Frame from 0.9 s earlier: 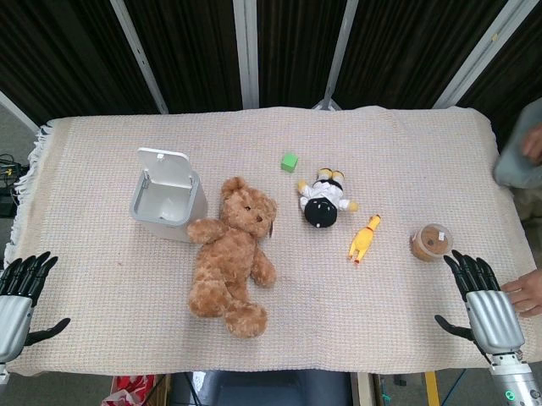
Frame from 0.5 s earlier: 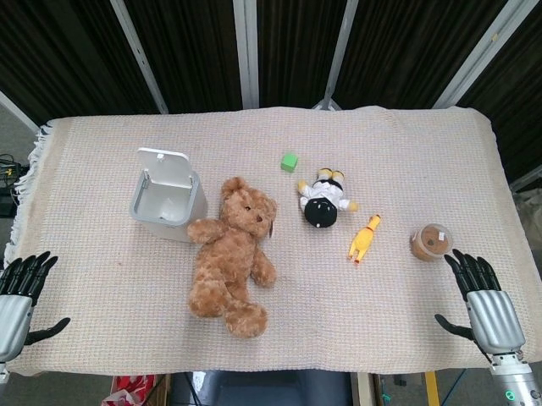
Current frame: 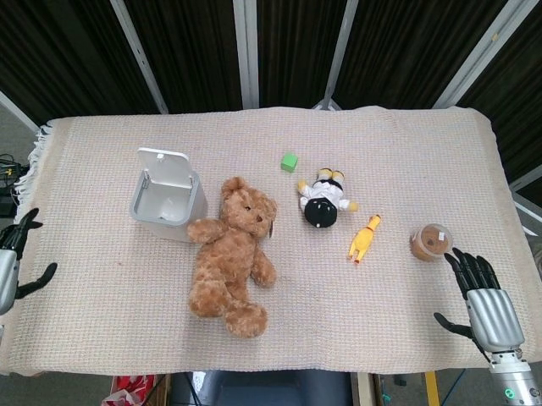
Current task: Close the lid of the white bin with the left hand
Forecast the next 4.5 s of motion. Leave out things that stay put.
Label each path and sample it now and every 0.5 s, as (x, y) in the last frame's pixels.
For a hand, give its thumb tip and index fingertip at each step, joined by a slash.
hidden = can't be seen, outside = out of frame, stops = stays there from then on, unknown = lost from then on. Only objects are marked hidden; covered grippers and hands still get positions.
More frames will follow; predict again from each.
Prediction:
white bin lid: (166, 167) (166, 167) (166, 167) (166, 168) (164, 173) (164, 185) (164, 193) stops
left robot hand: (55, 265)/(37, 210) (73, 196)/(69, 151) (127, 171)/(132, 142) (157, 166)/(167, 146) (157, 178)/(168, 163) (147, 200)/(160, 187) (146, 215)/(159, 201) (149, 222)/(162, 207) (148, 224)/(161, 210) (145, 215)/(159, 189)

